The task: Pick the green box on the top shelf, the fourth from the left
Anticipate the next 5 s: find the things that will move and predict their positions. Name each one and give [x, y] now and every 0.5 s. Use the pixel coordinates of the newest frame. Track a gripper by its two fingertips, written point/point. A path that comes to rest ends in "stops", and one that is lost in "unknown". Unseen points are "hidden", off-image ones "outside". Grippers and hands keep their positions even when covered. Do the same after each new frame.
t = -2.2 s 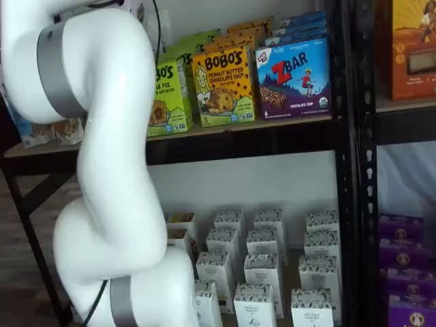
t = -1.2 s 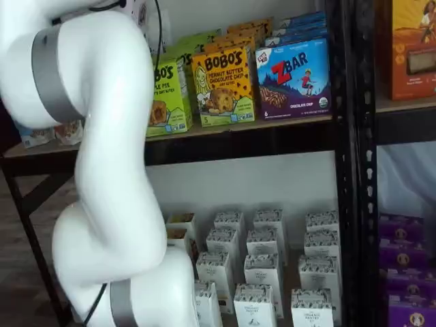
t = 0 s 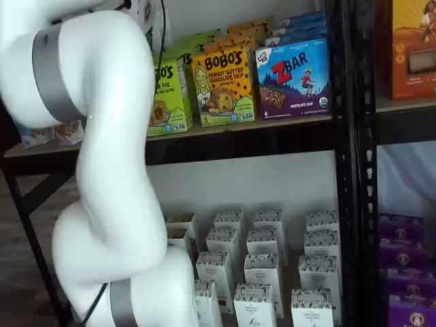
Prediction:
robot gripper: [144, 64]/[156, 61] [152, 60]/[163, 57] [157, 59]/[168, 56] [158, 64]/[169, 61] [157, 73]/[168, 70] [156, 77]/[167, 74] [155, 79]/[166, 77] stops

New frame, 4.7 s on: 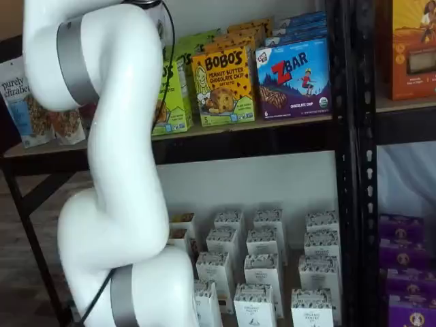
green Bobo's apple pie box: [159, 98] [159, 97] [160, 96] [160, 94] [158, 94] [155, 94] [152, 92] [153, 90] [154, 92] [156, 96] [155, 101]
robot gripper: [155, 81]/[165, 78] [155, 80]/[164, 78] [155, 80]/[162, 78] [155, 79]/[162, 77] [154, 79]/[160, 77] [150, 79]/[157, 77] [146, 78]/[153, 76] [146, 77]/[153, 75] [146, 80]/[154, 78] [147, 86]/[155, 83] [146, 93]/[153, 90]

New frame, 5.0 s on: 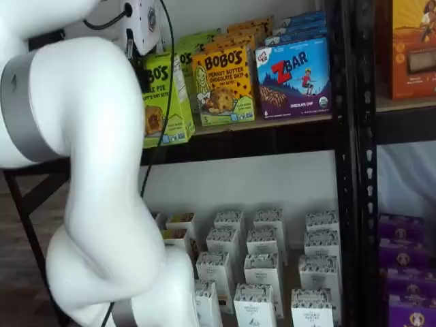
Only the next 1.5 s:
green Bobo's apple pie box: [155, 101] [152, 106] [156, 108] [161, 111]
robot gripper: [146, 93]/[153, 90] [142, 96]/[151, 93] [147, 98]/[155, 95] [152, 102]/[160, 98]

